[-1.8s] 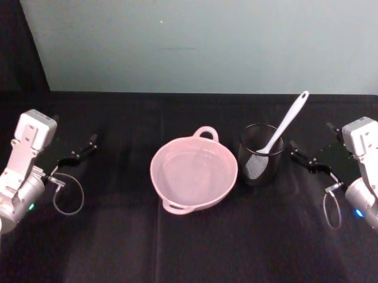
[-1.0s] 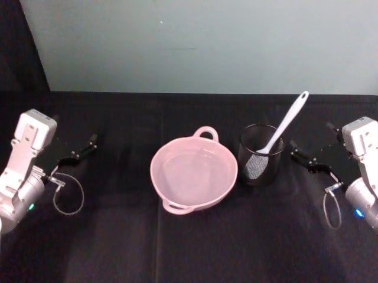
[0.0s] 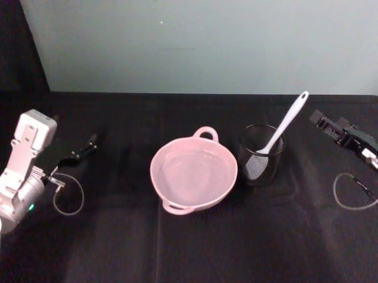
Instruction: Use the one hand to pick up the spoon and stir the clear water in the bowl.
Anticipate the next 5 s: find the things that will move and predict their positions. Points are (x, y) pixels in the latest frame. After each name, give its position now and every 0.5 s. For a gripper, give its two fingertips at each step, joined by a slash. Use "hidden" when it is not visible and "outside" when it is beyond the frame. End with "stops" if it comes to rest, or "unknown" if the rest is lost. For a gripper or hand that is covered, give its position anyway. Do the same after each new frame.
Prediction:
white silicone spatula spoon: (275, 139) (275, 139) (275, 139) (275, 139) (275, 139) (275, 139) (273, 139) (278, 129) (285, 89) (242, 93) (209, 106)
robot's right gripper: (313, 116)/(337, 121) (299, 112)/(319, 122) (284, 107)/(304, 114) (279, 103)/(299, 110) (280, 103)/(299, 109) (284, 104)/(294, 108) (289, 106)/(292, 107) (291, 95)/(294, 94) (292, 54)/(296, 51) (255, 35)/(259, 32) (204, 91)/(207, 87)

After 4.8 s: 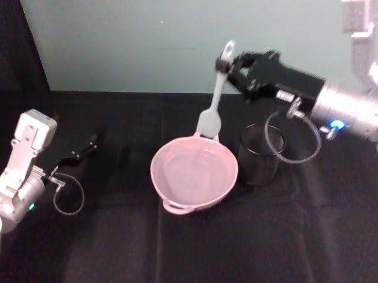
white silicone spatula spoon: (216, 96) (198, 121) (180, 147) (194, 134) (190, 142) (178, 159) (198, 149) (211, 143) (178, 160) (199, 136) (204, 143)
robot's right gripper: (217, 66)/(220, 62) (197, 115)/(200, 111) (173, 133)/(176, 129) (189, 107)/(192, 104) (206, 124)/(208, 120) (174, 136)/(177, 132) (189, 108)/(192, 104) (210, 122)/(214, 118) (175, 136)/(178, 132) (190, 104)/(193, 100) (209, 121)/(212, 117)

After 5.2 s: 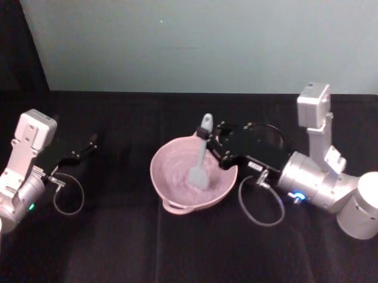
white silicone spatula spoon: (201, 155) (179, 146) (209, 124) (197, 155) (182, 142) (205, 127) (208, 150) (189, 145) (193, 137) (206, 137) (185, 148)
robot's right gripper: (199, 131)/(202, 127) (173, 121)/(177, 117) (205, 100)/(209, 97) (201, 131)/(204, 128) (173, 118)/(176, 114) (198, 97)/(202, 94) (207, 125)/(210, 122) (175, 129)/(178, 125) (187, 100)/(191, 96) (205, 116)/(209, 112) (173, 124)/(176, 120)

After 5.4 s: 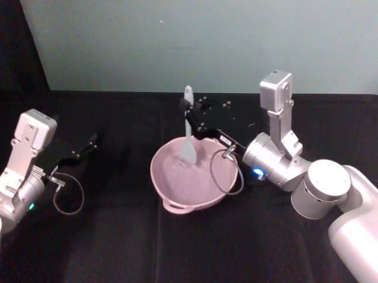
white silicone spatula spoon: (188, 128) (185, 134) (182, 139) (191, 141) (206, 141) (181, 164) (185, 141) (200, 137) (206, 136) (210, 129) (247, 103)
robot's right gripper: (181, 103)/(185, 100) (203, 112)/(207, 109) (177, 129)/(181, 125) (186, 107)/(190, 104) (206, 117)/(209, 114) (175, 137)/(179, 134) (172, 113)/(176, 110) (201, 108)/(205, 105) (195, 120)/(199, 117) (213, 93)/(217, 91) (278, 40)/(282, 40)

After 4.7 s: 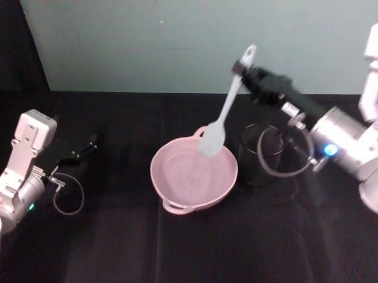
white silicone spatula spoon: (226, 107) (261, 100) (279, 104) (269, 122) (268, 131) (266, 136) (266, 137) (268, 137) stops
robot's right gripper: (234, 69)/(237, 68) (295, 41)/(299, 42) (296, 66)/(299, 67) (282, 86)/(285, 86) (279, 96)/(282, 96) (276, 102)/(280, 102) (275, 103)/(279, 103) (269, 101)/(283, 102) (262, 105)/(287, 103) (274, 111)/(305, 100) (292, 123)/(327, 106)

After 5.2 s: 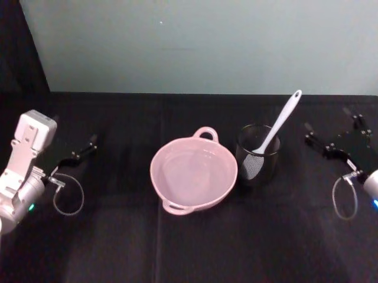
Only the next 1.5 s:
robot's right gripper: (305, 127)/(342, 112) (320, 129)/(357, 118) (319, 129)/(357, 118) unknown

